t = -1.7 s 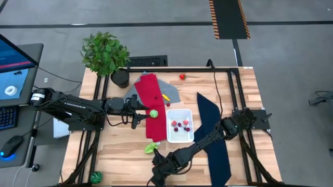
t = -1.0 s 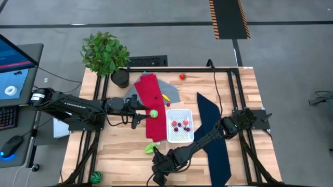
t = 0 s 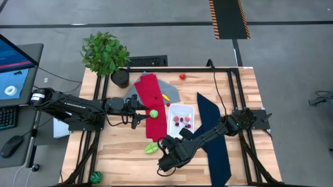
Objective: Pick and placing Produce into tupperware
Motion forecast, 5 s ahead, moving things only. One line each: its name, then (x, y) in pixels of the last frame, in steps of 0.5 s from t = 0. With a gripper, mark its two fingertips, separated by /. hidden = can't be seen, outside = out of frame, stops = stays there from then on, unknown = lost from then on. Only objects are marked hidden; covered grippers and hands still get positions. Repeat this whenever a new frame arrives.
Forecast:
red toy strawberry: hidden hidden hidden (175, 132) (163, 161) (163, 148) (171, 130) (183, 114) (181, 117) (183, 122) (185, 126)
robot's left gripper: (150, 109)/(151, 116) (150, 109)/(151, 116) (150, 109)/(151, 116) (150, 110)/(150, 116) (150, 109)/(151, 116) (150, 110)/(150, 117) (150, 111)/(150, 117) (149, 109)/(150, 115) (149, 109)/(150, 116) (150, 113)/(150, 119) (149, 121)/(148, 128)
robot's right gripper: (174, 142)/(174, 142) (173, 139)/(173, 138) (172, 131)/(172, 131) (181, 135)/(181, 135) (169, 159)/(169, 159) (156, 156)/(156, 156) (183, 130)/(183, 130) (186, 117)/(186, 117) (185, 119)/(185, 118) (182, 131)/(183, 124) (192, 136)/(191, 128)

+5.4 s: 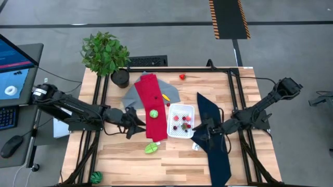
white perforated basket: (181, 121) (181, 121) (186, 120) stops
small red cherry: (189, 126) (189, 126) (188, 131) (187, 135) (187, 136) stops
robot's left gripper: (146, 125)/(147, 130) (145, 128)/(146, 136) (151, 138)/(153, 148) (150, 136)/(152, 146) (151, 131)/(154, 141) (152, 122)/(154, 132) (154, 107)/(158, 115) (157, 107)/(157, 107) (166, 113)/(166, 113) (171, 117)/(171, 117) (174, 120)/(174, 120)
robot's right gripper: (193, 136)/(192, 129) (192, 140)/(192, 133) (190, 141)/(189, 134) (193, 134)/(193, 128) (189, 137)/(190, 131) (188, 135)/(188, 135) (187, 126)/(187, 126) stops

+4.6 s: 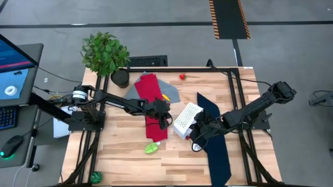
white perforated basket: (188, 120) (187, 119) (186, 118) (183, 115) (182, 114) (180, 123) (179, 132) (182, 128) stops
small red cherry: (187, 138) (188, 139) (189, 139) (189, 140) (189, 140) hidden (195, 146) stops
small pink peach: hidden hidden hidden hidden (176, 110) (171, 119) (168, 135) (172, 135) hidden hidden hidden
robot's left gripper: (172, 117)/(172, 117) (173, 120)/(173, 120) (174, 125)/(174, 125) (177, 133)/(177, 133) (166, 137)/(166, 137) (156, 133)/(156, 133) (153, 133)/(153, 133) (150, 133)/(150, 133) (149, 134)/(149, 134) (147, 133)/(147, 133) (146, 132)/(146, 132)
robot's right gripper: (189, 127)/(189, 127) (187, 124)/(187, 124) (185, 120)/(185, 120) (182, 118)/(182, 118) (185, 120)/(185, 120) (185, 130)/(185, 130) (177, 129)/(177, 129) (179, 117)/(179, 117) (177, 114)/(177, 114) (176, 125)/(176, 125) (166, 125)/(166, 125)

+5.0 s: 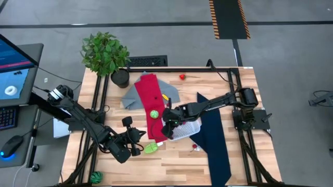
white perforated basket: (182, 126) (179, 122) stops
robot's right gripper: (166, 125)/(166, 125) (166, 113)/(166, 113) (172, 120)/(173, 118) (187, 153)/(188, 151) (195, 159)/(197, 153) (199, 159)/(198, 151) (195, 154)/(195, 150) (193, 151)/(192, 147) stops

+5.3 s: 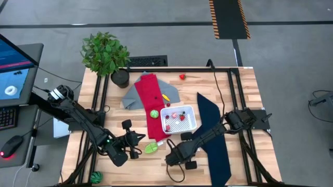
robot's left gripper: (146, 135)/(146, 135) (146, 135)/(146, 135) (145, 137)/(145, 137) (145, 137)/(145, 137) (149, 160)/(149, 160) (142, 144)/(142, 144) (138, 128)/(138, 129) (141, 125)/(143, 133) (146, 137)/(149, 147) (147, 138)/(152, 148) (147, 141)/(151, 150)
robot's right gripper: (191, 151)/(191, 150) (183, 143)/(183, 143) (174, 123)/(174, 122) (176, 123)/(176, 116) (163, 157)/(162, 149) (184, 165)/(182, 157) (197, 142)/(198, 136) (199, 144)/(200, 138) (200, 143)/(201, 136) (202, 146)/(203, 139) (202, 146)/(203, 139)

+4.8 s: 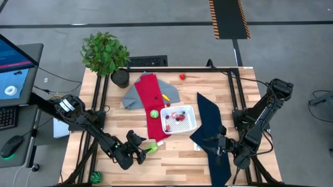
green plush vegetable: (151, 148) (151, 148) (151, 148) (152, 146) (153, 146) (159, 147) (167, 129) (171, 124) (174, 121) stops
robot's left gripper: (147, 140)/(151, 149) (147, 145)/(151, 155) (149, 145)/(153, 154) (152, 143)/(156, 152) (153, 143)/(156, 149) (161, 145)/(163, 151) (169, 126)/(170, 132) (168, 112)/(170, 119) (166, 113)/(169, 122) (155, 130)/(159, 141) (157, 172)/(152, 185)
robot's right gripper: (202, 146)/(203, 139) (202, 146)/(203, 139) (202, 146)/(203, 140) (201, 146)/(202, 140) (201, 146)/(202, 140) (200, 147)/(201, 141) (200, 147)/(201, 141) (200, 147)/(201, 141) (199, 147)/(200, 141) (193, 143)/(195, 138) (190, 144)/(191, 139)

